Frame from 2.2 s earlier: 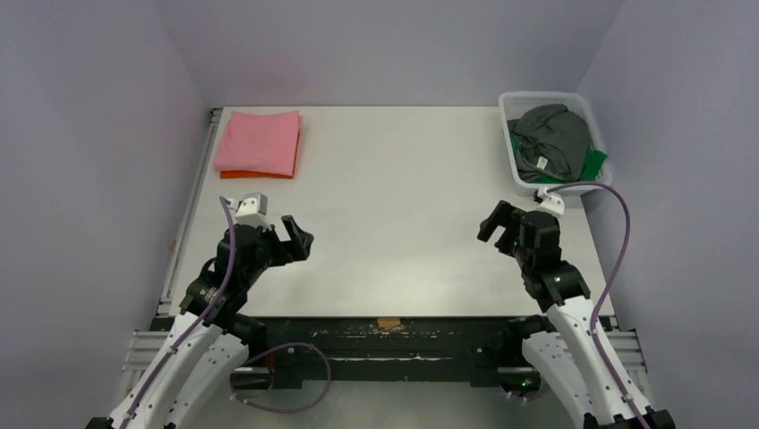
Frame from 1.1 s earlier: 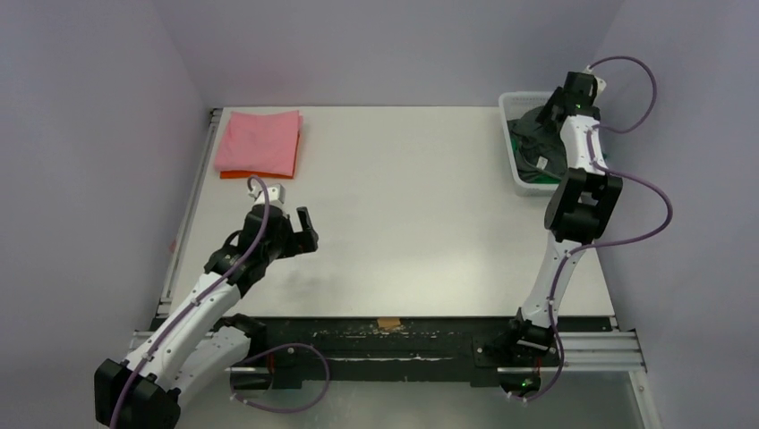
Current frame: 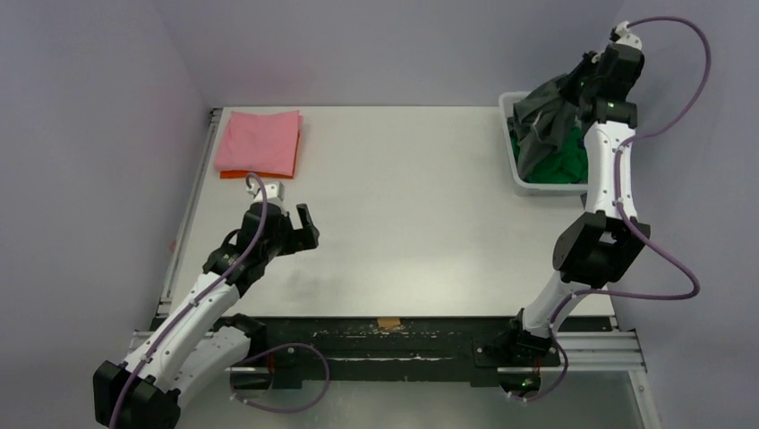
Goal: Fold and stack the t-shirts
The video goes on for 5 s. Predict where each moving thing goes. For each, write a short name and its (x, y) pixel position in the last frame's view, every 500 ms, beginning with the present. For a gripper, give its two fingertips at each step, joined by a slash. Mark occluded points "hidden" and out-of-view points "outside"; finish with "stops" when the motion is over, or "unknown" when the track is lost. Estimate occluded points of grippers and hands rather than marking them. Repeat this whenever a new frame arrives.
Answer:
dark grey t-shirt: (548, 118) (466, 139) (371, 187) (384, 232) (384, 232) (383, 229) (375, 227) (367, 237) (375, 245) stops
robot's left gripper: (284, 237)/(316, 232) (280, 234)/(312, 228) (265, 247)/(296, 236) (285, 277)/(314, 266) (304, 270)/(328, 261) (320, 245)/(320, 245) (261, 194)/(261, 194) (269, 199)/(269, 199) (296, 221)/(296, 221) stops
robot's right gripper: (562, 82)/(562, 82) (466, 33)/(466, 33) (427, 145)/(427, 144) (459, 217)/(486, 223) (435, 264)/(455, 264) (446, 249)/(446, 249) (489, 199)/(489, 199) (483, 197)/(483, 197) (463, 207)/(486, 211) (438, 263)/(457, 263) (445, 258)/(445, 258)

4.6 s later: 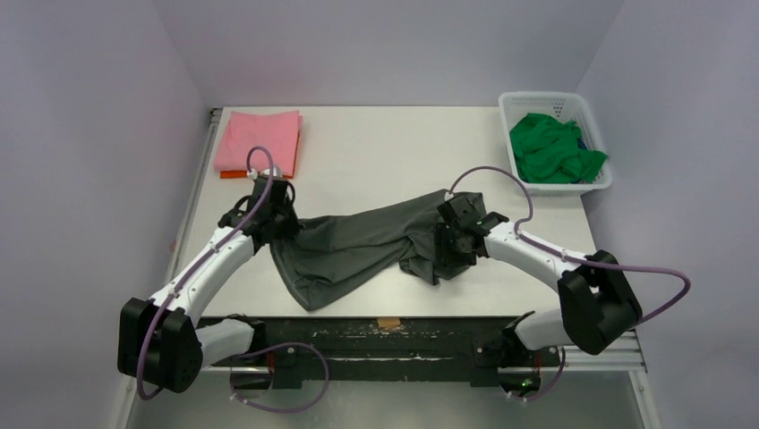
dark grey t-shirt: (375, 245) (374, 245) (368, 224) (369, 182) (370, 137) (394, 110) (393, 160) (393, 172) stops
robot's left gripper: (298, 227)/(298, 227) (296, 223)/(296, 223) (273, 186)/(273, 186) (225, 153)/(225, 153) (274, 63)/(274, 63) (282, 104)/(282, 103) (281, 246)/(305, 232) (287, 242)/(308, 230) (301, 226)/(310, 221) stops
robot's right gripper: (438, 264)/(453, 264) (449, 253)/(449, 253) (483, 183)/(483, 183) (532, 117)/(532, 117) (478, 61)/(478, 61) (505, 110)/(505, 110) (476, 247)/(503, 253) (465, 235)/(493, 242) (460, 232)/(488, 238) (457, 233)/(483, 239) (461, 236)/(475, 240)

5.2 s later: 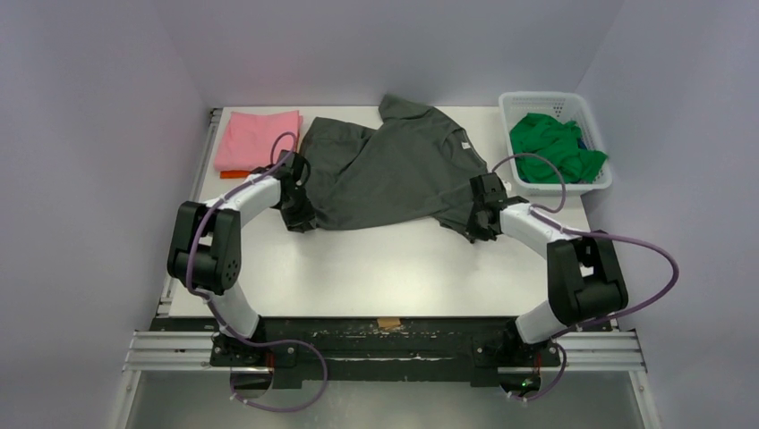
dark grey t-shirt: (393, 171) (412, 182) (413, 182) (419, 182) (419, 194) (408, 222) (406, 243) (410, 236) (410, 236) (410, 234) (410, 217)
robot's left gripper: (306, 231)/(313, 228) (322, 242)/(329, 240) (334, 253)/(340, 251) (340, 230)/(340, 230) (282, 155)/(282, 155) (232, 166)/(232, 166) (282, 169)/(282, 169) (307, 135)/(332, 126) (304, 167)/(332, 156) (328, 217)/(354, 207) (334, 186)/(358, 174)
robot's right gripper: (473, 235)/(473, 235) (508, 230)/(508, 230) (505, 232)/(505, 232) (509, 217)/(509, 217) (571, 147)/(571, 147) (599, 143)/(599, 143) (523, 153)/(523, 153) (472, 134)/(487, 139) (472, 168)/(497, 178) (458, 218)/(483, 228) (456, 174)/(479, 184)

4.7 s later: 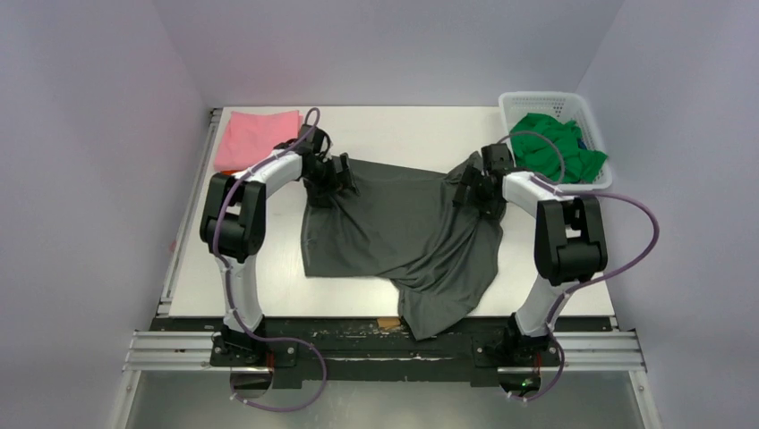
dark grey t-shirt: (410, 233) (410, 202) stops
robot's left gripper: (332, 205)/(358, 194) (330, 177)/(354, 164) (320, 242)/(347, 235) (332, 241)/(342, 238) (335, 230)/(335, 230) (322, 209)/(322, 209) (323, 201)/(323, 201) (328, 196)/(335, 193) (325, 206)/(332, 203) (324, 205)/(324, 205) (313, 230)/(313, 230)
robot's right gripper: (456, 204)/(480, 215) (458, 162)/(481, 171) (447, 213)/(474, 219) (449, 238)/(476, 243) (437, 274)/(461, 273) (451, 273)/(462, 273) (464, 269)/(475, 270) (464, 267)/(474, 267) (465, 266)/(474, 266) (465, 266)/(474, 266) (477, 270)/(486, 271)

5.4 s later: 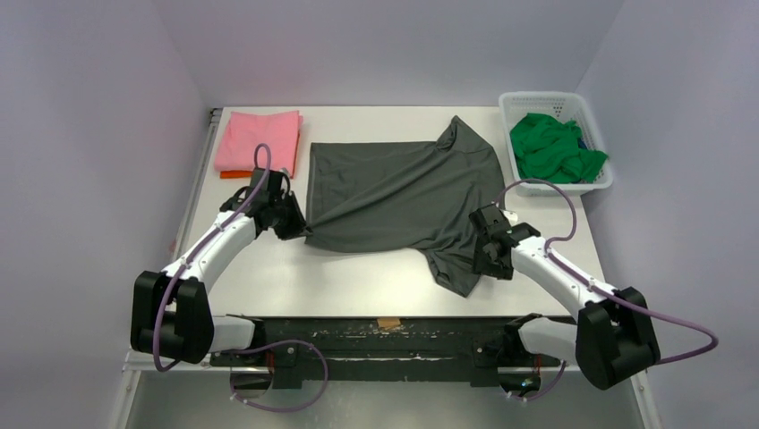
dark grey t-shirt: (414, 201) (414, 201) (414, 201) (411, 204) (404, 220) (403, 252) (406, 260) stops
robot's left gripper: (311, 233)/(311, 233) (312, 232)/(312, 232) (313, 233)/(313, 233) (309, 224)/(309, 224) (284, 197)/(284, 197) (300, 193)/(300, 193) (318, 216)/(329, 210) (318, 246)/(330, 241) (338, 248)/(348, 244) (338, 243)/(348, 240) (313, 237)/(323, 233)
robot's right gripper: (481, 273)/(494, 276) (468, 272)/(482, 275) (463, 283)/(475, 285) (486, 243)/(486, 243) (543, 190)/(543, 190) (525, 199)/(525, 199) (508, 213)/(508, 213) stops

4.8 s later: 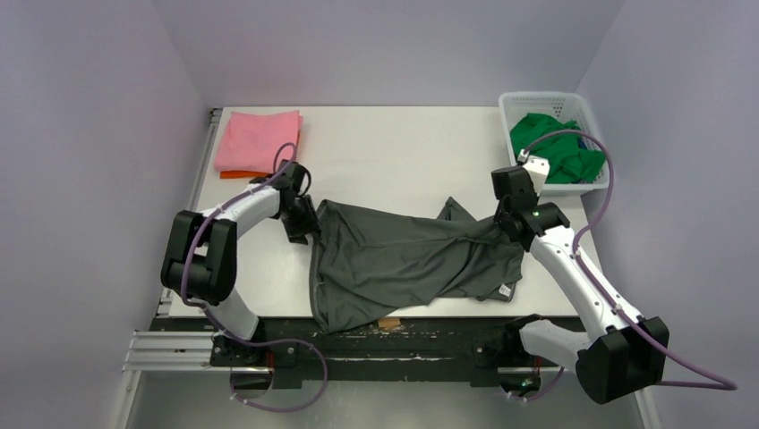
dark grey t-shirt: (407, 260) (407, 260) (407, 260) (407, 260) (407, 260) (407, 260) (407, 261) (407, 261) (407, 261) (408, 260) (412, 210)
robot's left gripper: (310, 243)/(320, 238) (320, 231)/(333, 226) (326, 240)/(338, 236) (344, 245)/(354, 242) (348, 234)/(357, 231) (338, 238)/(347, 234) (353, 245)/(361, 242) (371, 242)/(372, 241) (352, 228)/(352, 228) (311, 214)/(311, 214) (292, 146)/(292, 146)
robot's right gripper: (511, 214)/(511, 214) (513, 214)/(513, 214) (513, 215)/(513, 215) (513, 215)/(513, 215) (513, 215)/(513, 215) (513, 215)/(513, 215) (513, 215)/(513, 215) (513, 215)/(513, 215) (515, 215)/(515, 215) (526, 211)/(526, 211) (548, 159)/(548, 159)

